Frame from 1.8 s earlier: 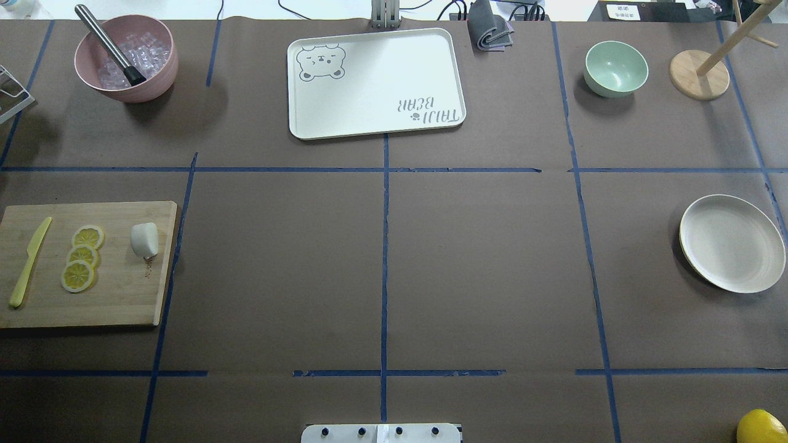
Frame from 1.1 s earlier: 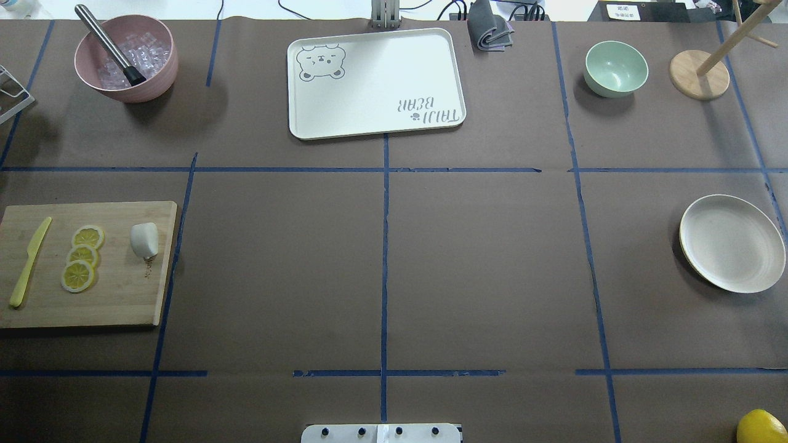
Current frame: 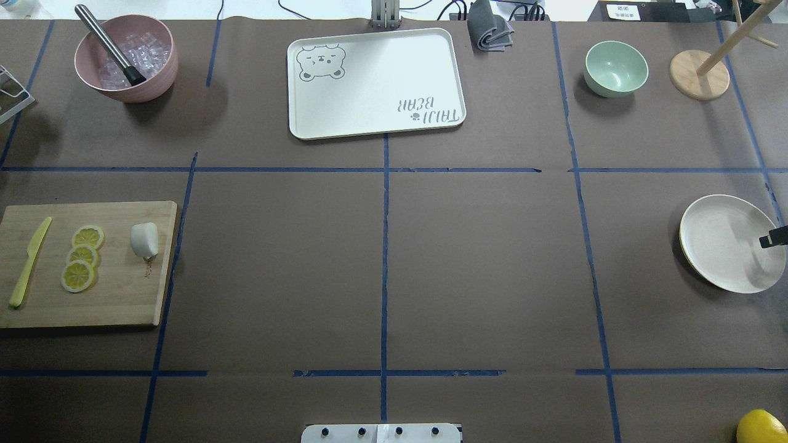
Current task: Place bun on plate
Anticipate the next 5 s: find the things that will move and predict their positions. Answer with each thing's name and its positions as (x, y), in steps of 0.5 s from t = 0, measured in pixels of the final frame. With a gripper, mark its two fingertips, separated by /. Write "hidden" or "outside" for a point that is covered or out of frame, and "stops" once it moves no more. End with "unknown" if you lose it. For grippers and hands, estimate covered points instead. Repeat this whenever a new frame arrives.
round white plate: (733, 244) (724, 244) (665, 222) (543, 205) (429, 224) (379, 251) stops
robot's right gripper: (764, 243)/outside (766, 239)/(772, 239) (729, 219)/(730, 219) (593, 198)/(595, 198) (468, 227)/(470, 228) (432, 255)/(434, 256) (432, 258)/(434, 258) (427, 251)/(456, 259) (470, 205)/(515, 215) (610, 161)/(655, 158) (787, 180)/outside

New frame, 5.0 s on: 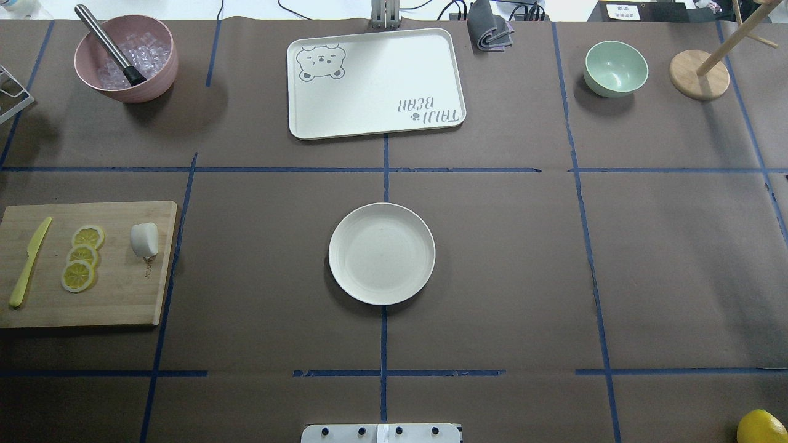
small white bun: (144, 240) (144, 240) (144, 240) (144, 240) (144, 240) (144, 240) (189, 239) (252, 237) (314, 235) (376, 253) (385, 258)
robot's left gripper: outside outside (18, 176)/(63, 179) (90, 208)/(138, 205) (115, 234)/(161, 232) (132, 245)/(164, 245) (154, 243)/(165, 243) (208, 222)/(219, 222) (310, 239)/(324, 236) (376, 261)/(390, 257) (371, 265)/(403, 258)
robot's right gripper: (787, 180)/outside outside outside outside stops

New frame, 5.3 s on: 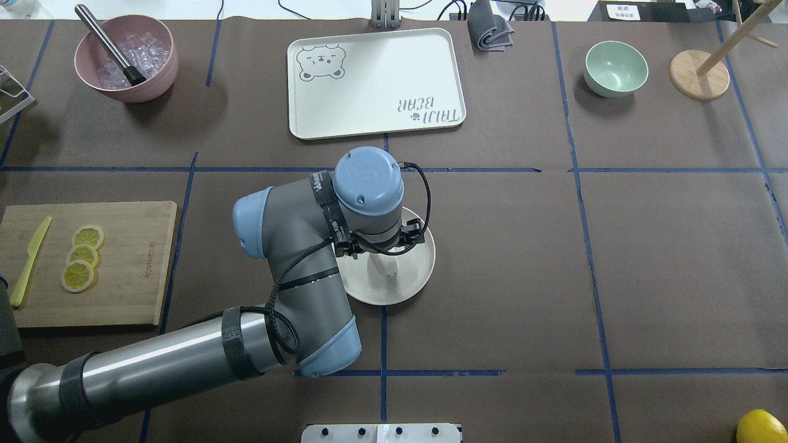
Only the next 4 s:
robot's left gripper: (356, 254)/(402, 247) (256, 237)/(304, 243) (95, 209)/(136, 229) outside outside outside outside stops

